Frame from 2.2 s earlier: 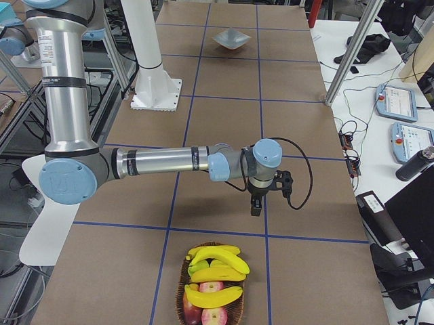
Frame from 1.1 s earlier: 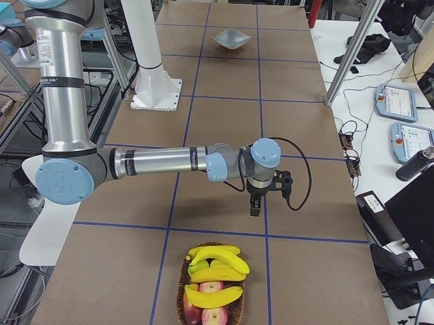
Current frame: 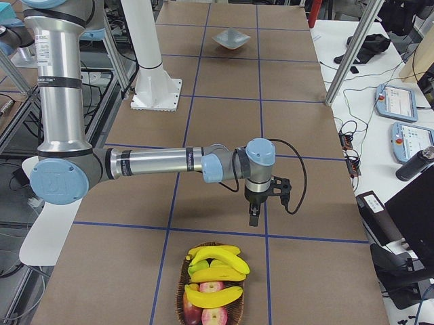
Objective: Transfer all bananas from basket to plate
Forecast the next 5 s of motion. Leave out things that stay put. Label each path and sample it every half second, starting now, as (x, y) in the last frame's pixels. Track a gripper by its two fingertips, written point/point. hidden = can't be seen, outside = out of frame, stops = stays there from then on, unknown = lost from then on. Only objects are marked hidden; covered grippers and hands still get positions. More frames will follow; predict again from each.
bright yellow banana: (221, 256) (221, 256) (221, 256) (221, 256) (221, 256) (221, 256) (221, 256) (221, 256) (221, 255) (222, 254) (237, 222)
robot's right gripper: (254, 204)/(253, 224) (251, 222)/(248, 241) (250, 237)/(244, 255) (248, 246)/(240, 262) (246, 251)/(238, 267) (244, 255)/(235, 270) (241, 259)/(232, 274) (241, 258)/(234, 272) (236, 264)/(232, 271) (241, 259)/(238, 266) (247, 252)/(244, 259)

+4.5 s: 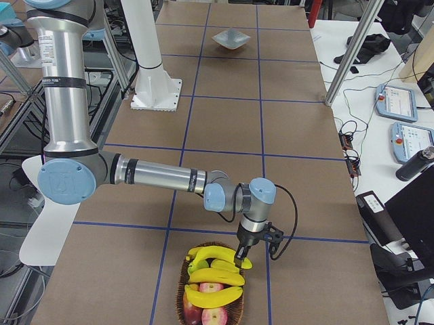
bright yellow banana: (222, 254) (237, 222) (252, 190) (263, 155) (261, 114) (253, 80) (248, 56) (244, 43) (242, 40) (241, 38) (240, 36)
robot's left gripper: outside outside outside outside outside/(260, 1) (258, 6)/(262, 10) (258, 15)/(262, 19) (256, 17)/(260, 21) (250, 19)/(252, 22) (241, 22)/(243, 24) (237, 23)/(238, 22)
robot's right gripper: (241, 259)/(238, 266) (248, 251)/(244, 259) (271, 206)/(267, 212) (281, 161)/(277, 165) (277, 119)/(271, 122) (268, 85)/(262, 87) (260, 63)/(253, 64) (256, 53)/(249, 53) (254, 47)/(247, 48) (253, 43)/(247, 46) (253, 42)/(247, 46)

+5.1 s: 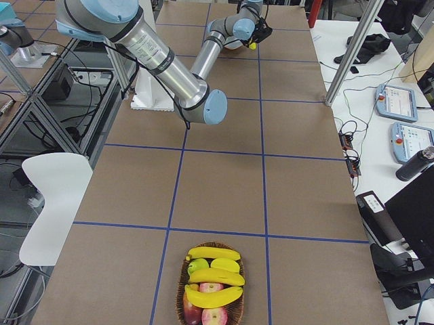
bright yellow banana: (239, 36) (236, 32) (233, 29) (231, 27) (229, 25) (228, 25) (227, 24) (228, 24) stops
robot's left gripper: (237, 23)/(238, 22) (239, 25)/(239, 23) (237, 25)/(237, 21) (232, 27)/(233, 24) (229, 29)/(230, 25) stops
robot's right gripper: (253, 42)/(247, 46) (252, 37)/(247, 42) (251, 37)/(246, 42) (250, 34)/(245, 40) (249, 33)/(244, 39) (247, 32)/(243, 38) (247, 30)/(242, 36) (247, 29)/(242, 36) (250, 26)/(239, 41) (257, 41)/(246, 56) (270, 66)/(258, 82)

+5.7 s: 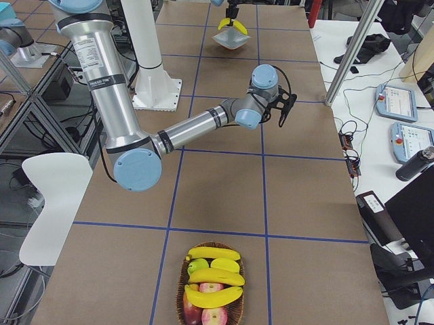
bright yellow banana: (233, 24) (232, 27) (231, 29) (231, 31) (230, 34) (230, 36) stops
robot's left gripper: (227, 26)/(229, 26) (226, 28)/(227, 28) (226, 30)/(227, 31) (226, 31)/(228, 32) (226, 31)/(228, 32) (229, 27)/(232, 28) (236, 19)/(239, 20) (248, 12)/(249, 14) (250, 7)/(249, 11) stops
robot's right gripper: (276, 99)/(266, 116) (275, 116)/(266, 134) (274, 121)/(265, 140) (273, 122)/(264, 140) (273, 122)/(264, 140) (273, 122)/(264, 140) (273, 126)/(264, 144) (270, 143)/(263, 163) (256, 173)/(253, 194) (237, 199)/(232, 221) (225, 209)/(220, 231)

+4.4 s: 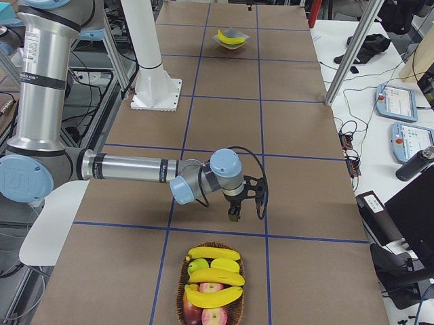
golden yellow banana: (213, 253) (213, 253) (213, 253) (213, 253) (213, 252) (213, 252) (212, 252) (213, 248) (215, 242) (218, 239) (234, 193)
robot's right gripper: (242, 195)/(238, 217) (227, 207)/(221, 229) (233, 214)/(227, 236) (242, 228)/(235, 249) (240, 237)/(232, 257) (235, 241)/(226, 261) (230, 242)/(223, 259) (229, 244)/(223, 258) (230, 241)/(227, 250) (234, 237)/(231, 246) (251, 206)/(247, 215)

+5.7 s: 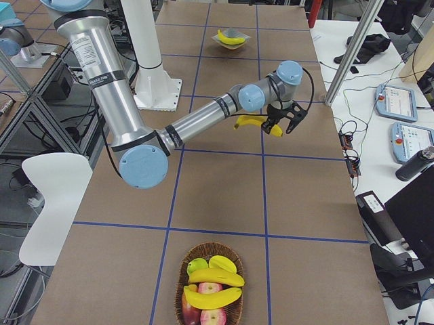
golden yellow banana: (258, 123) (252, 95) (246, 69) (242, 61) (239, 52) (236, 47) hidden hidden hidden hidden hidden
robot's left gripper: (250, 6)/(251, 4) (255, 14)/(256, 11) (253, 21)/(254, 18) (244, 26)/(246, 21) (234, 32)/(235, 26) (229, 33)/(228, 25) (226, 34)/(224, 26) (222, 36)/(221, 27) stops
robot's right gripper: (273, 128)/(267, 134) (266, 93)/(261, 98) (259, 74)/(253, 79) (252, 59)/(246, 64) (249, 52)/(243, 57) (246, 48)/(241, 53) (243, 45)/(238, 50) (243, 40)/(237, 46) (243, 38)/(238, 43) stops

